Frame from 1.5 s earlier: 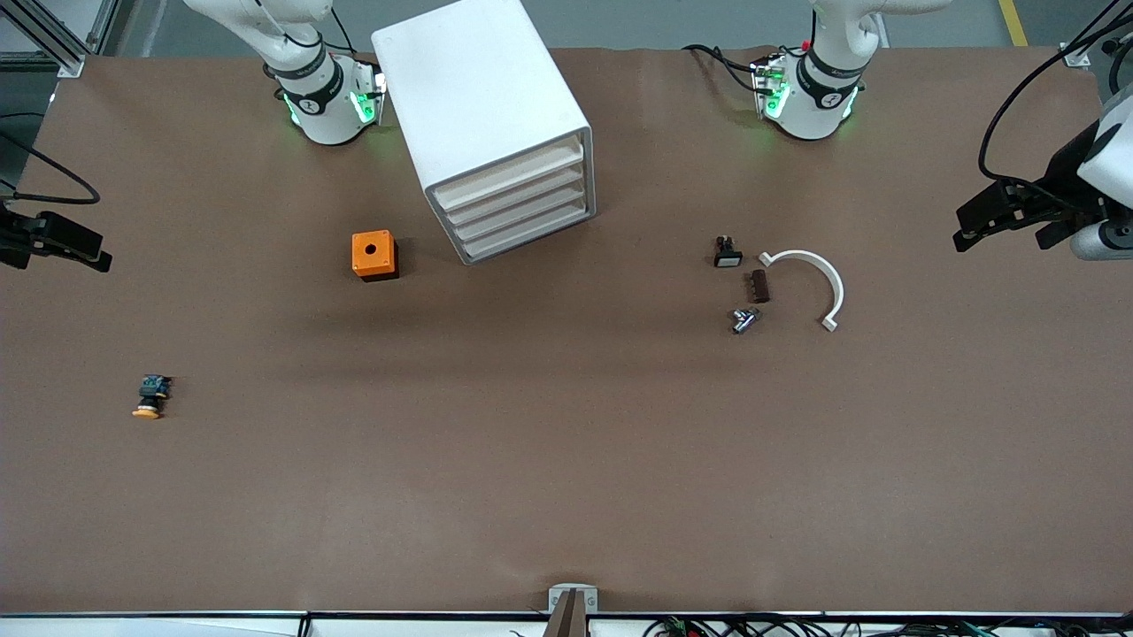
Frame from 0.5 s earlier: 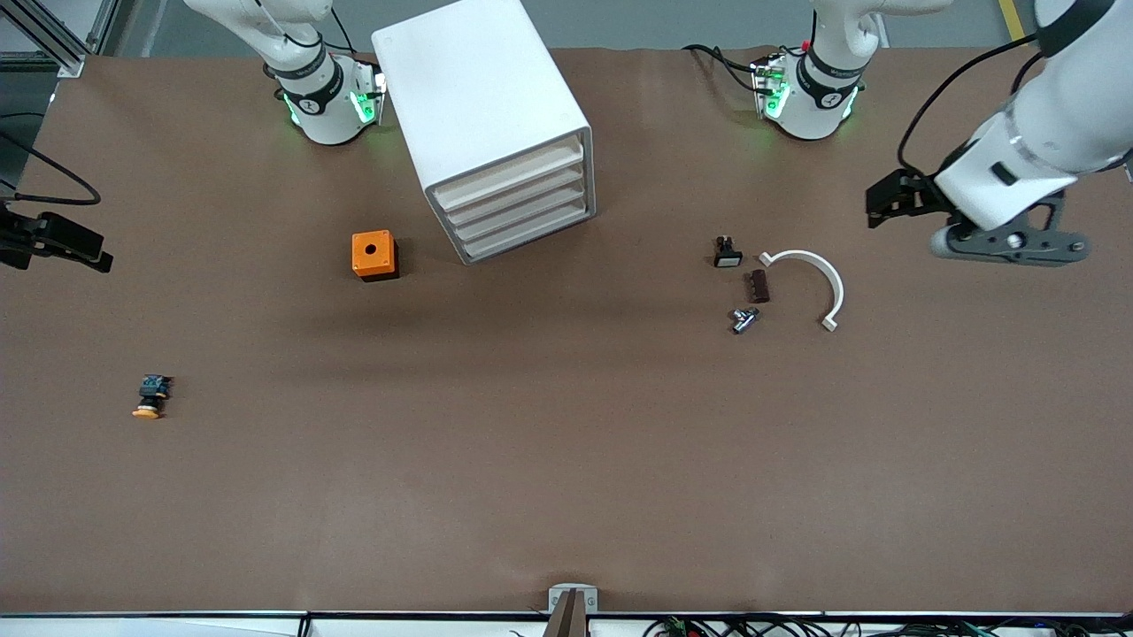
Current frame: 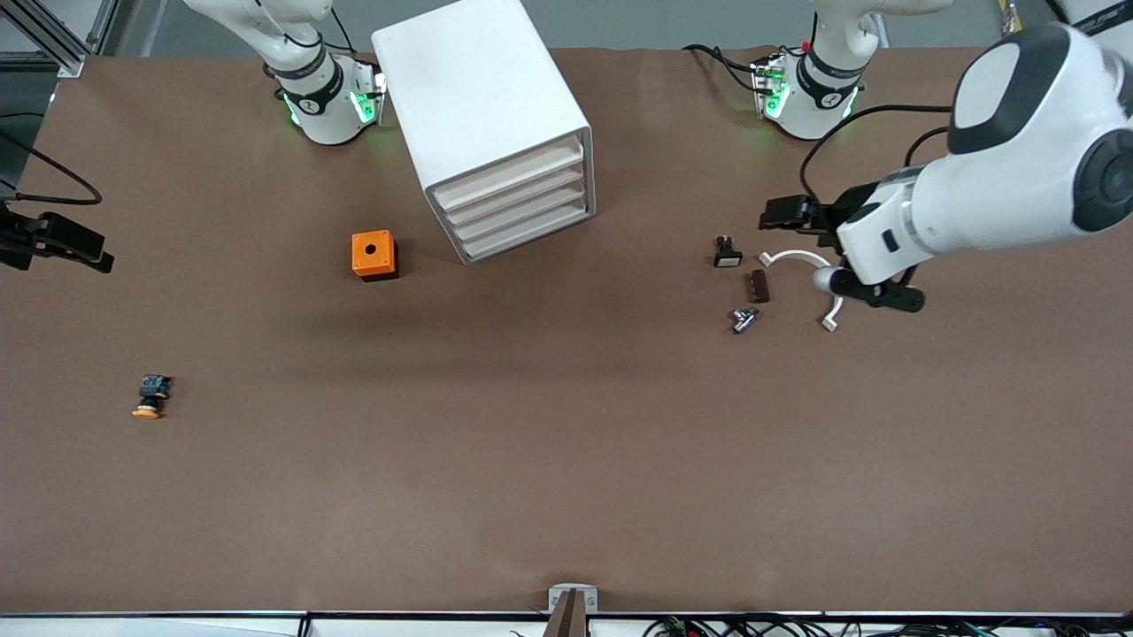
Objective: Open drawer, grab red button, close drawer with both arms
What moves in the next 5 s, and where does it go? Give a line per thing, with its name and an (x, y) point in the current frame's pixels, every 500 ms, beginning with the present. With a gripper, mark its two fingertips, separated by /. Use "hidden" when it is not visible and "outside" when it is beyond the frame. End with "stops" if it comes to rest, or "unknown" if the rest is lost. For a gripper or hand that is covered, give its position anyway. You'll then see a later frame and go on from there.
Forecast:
white drawer: (490, 136) (490, 136) (490, 136) (490, 136) (490, 136) (490, 136) (490, 136) (490, 136) (490, 136) (503, 166) (517, 200)
robot's left gripper: (761, 224)/(815, 238) (665, 235)/(704, 260) (598, 235)/(622, 264) (549, 217)/(566, 244) (526, 204)/(535, 221) (512, 194)/(520, 209) (508, 191)/(515, 206) (502, 189)/(506, 198) (501, 190)/(503, 194) (508, 208)/(510, 212) (528, 255)/(530, 259)
robot's right gripper: (33, 263)/(109, 265) (33, 266)/(109, 268) (56, 280)/(132, 279) (117, 312)/(176, 308) (154, 315)/(213, 321) (214, 301)/(277, 315) (229, 297)/(292, 312) (244, 292)/(307, 309) (268, 284)/(330, 305) (295, 275)/(355, 299) (339, 263)/(395, 292)

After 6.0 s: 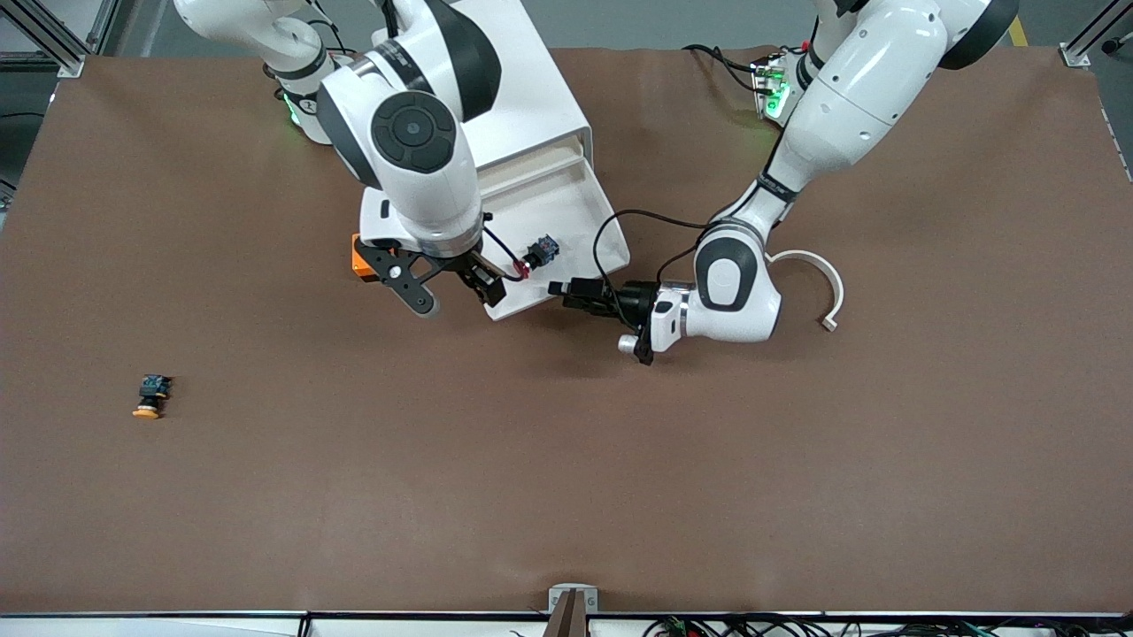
red push button: (536, 257) (536, 257) (536, 257) (536, 257) (536, 257) (536, 257) (530, 260) (504, 272) (396, 299) (259, 341) (209, 382)
robot's left gripper: (550, 289)/(564, 299) (599, 319)/(630, 322) (671, 346)/(712, 343) (717, 362)/(768, 361) (732, 377)/(783, 365) (730, 380)/(778, 360) (727, 381)/(772, 356) (684, 367)/(729, 339) (631, 361)/(674, 335) (592, 347)/(636, 325) (564, 326)/(608, 306)
robot's right gripper: (442, 255)/(484, 295) (484, 237)/(518, 282) (502, 226)/(531, 271) (512, 229)/(539, 272) (522, 228)/(550, 269) (526, 232)/(553, 270) (534, 244)/(547, 262) (517, 253)/(531, 272) (403, 272)/(424, 288) (241, 326)/(267, 333) (200, 373)/(225, 376)

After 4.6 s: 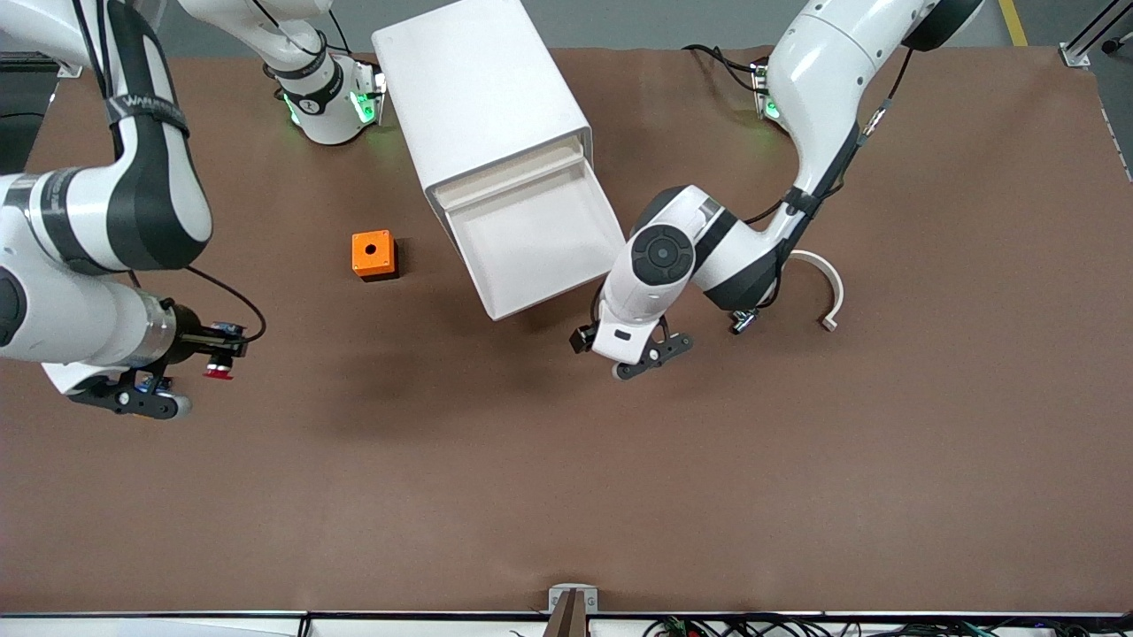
white drawer: (533, 234) (533, 234) (524, 215) (510, 183) (494, 144) stops
red push button: (221, 354) (206, 391) (198, 407) (191, 414) (193, 408) (203, 403) stops
robot's left gripper: (586, 343)/(630, 322) (557, 320)/(601, 300) (541, 301)/(585, 282) (514, 264)/(557, 247) (490, 239)/(534, 224) (479, 229)/(522, 215) (486, 247)/(529, 232) (549, 325)/(595, 314) (628, 366)/(677, 359) (724, 379)/(778, 377) (816, 352)/(878, 348)
robot's right gripper: (216, 341)/(242, 346) (198, 382)/(222, 386) (185, 404)/(207, 407) (186, 409)/(208, 412) (184, 399)/(205, 402) (187, 396)/(216, 399) (149, 402)/(201, 406) (117, 374)/(180, 377) (81, 339)/(148, 344) (39, 309)/(112, 316) (10, 295)/(83, 292)

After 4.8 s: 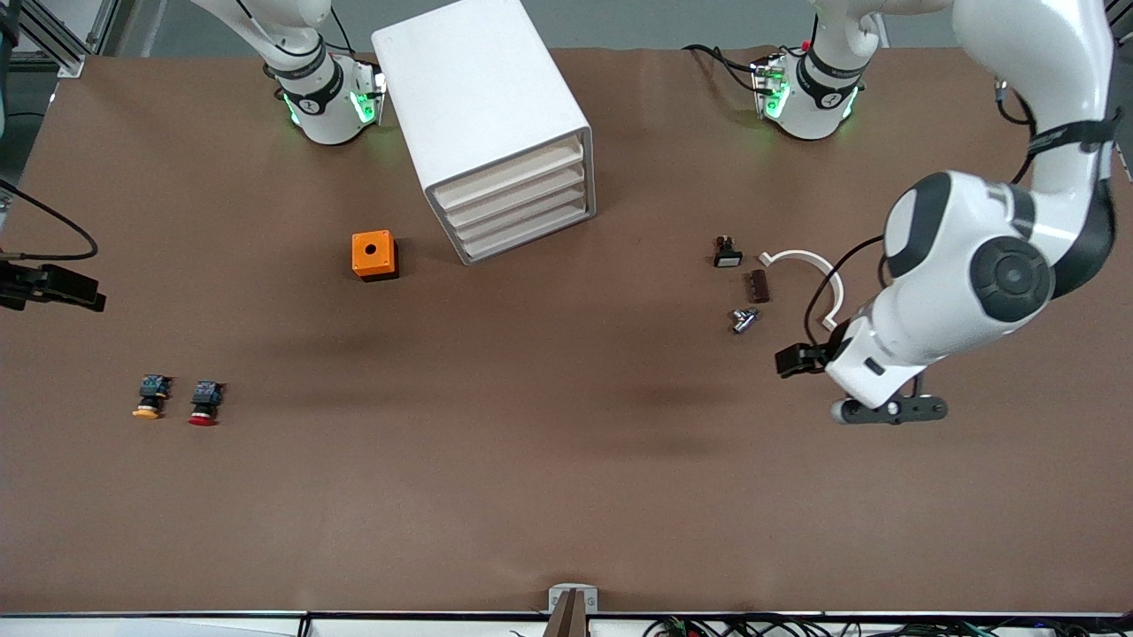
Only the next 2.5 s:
robot's left gripper: (782, 371)/(840, 368) (869, 318)/(934, 310) (915, 255)/(986, 244) (928, 224)/(1002, 215) (939, 224)/(1014, 218) unknown
robot's right gripper: (29, 303)/(102, 305) (1, 285)/(75, 280) (28, 300)/(101, 293) (20, 288)/(95, 283) (19, 288)/(94, 283) unknown

